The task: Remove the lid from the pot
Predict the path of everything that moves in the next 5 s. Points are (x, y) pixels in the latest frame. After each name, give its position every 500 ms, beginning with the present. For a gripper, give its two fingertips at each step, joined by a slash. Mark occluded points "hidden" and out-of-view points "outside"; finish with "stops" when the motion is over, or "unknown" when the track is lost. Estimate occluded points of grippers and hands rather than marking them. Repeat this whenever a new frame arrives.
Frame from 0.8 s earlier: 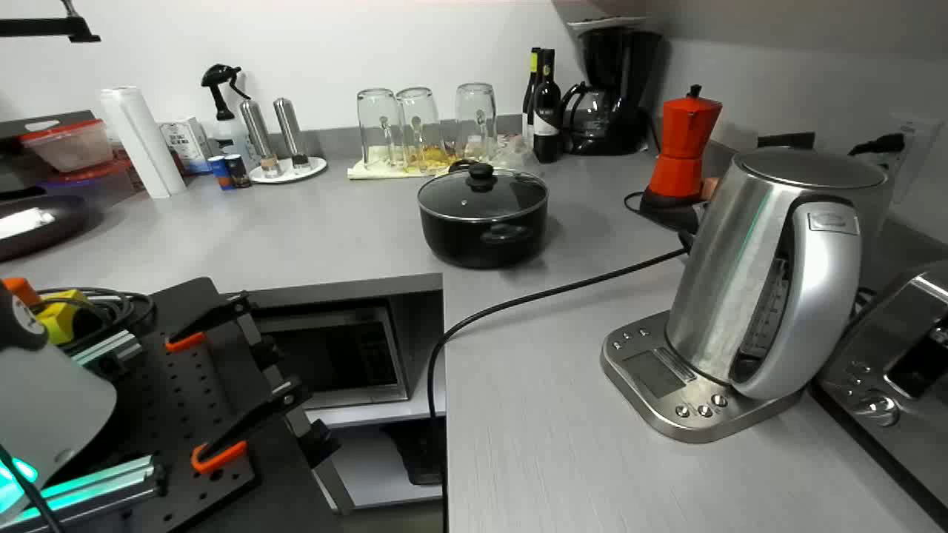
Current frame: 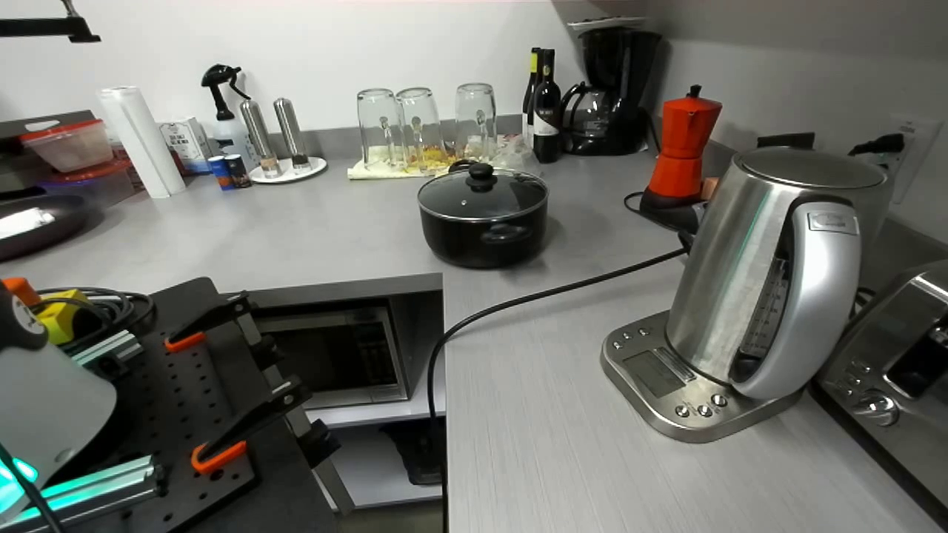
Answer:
glass lid with black knob: (483, 191) (483, 191) (483, 191) (483, 191) (483, 191) (483, 191) (483, 191) (483, 191) (481, 184) (477, 171) (473, 158)
gripper: outside outside (513, 53)/(455, 56) (522, 104)/(469, 103) (522, 135)/(473, 132) (512, 156)/(465, 152) (501, 175)/(456, 169) (504, 181)/(461, 174) (500, 176)/(474, 173) (500, 169)/(476, 167) (491, 139)/(466, 139)

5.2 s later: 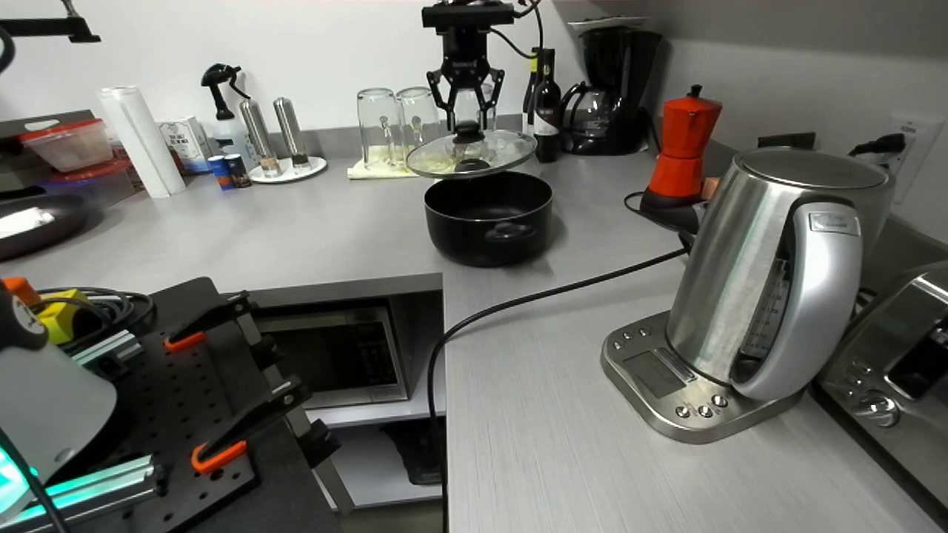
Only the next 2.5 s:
glass lid with black knob: (471, 152) (436, 161) (404, 183) (383, 199) (363, 214) (343, 229)
gripper: (481, 134)/(456, 135) (445, 143)/(422, 146) (412, 164)/(390, 168) (391, 173)/(370, 178) (360, 190)/(341, 196) (349, 208)/(331, 214)

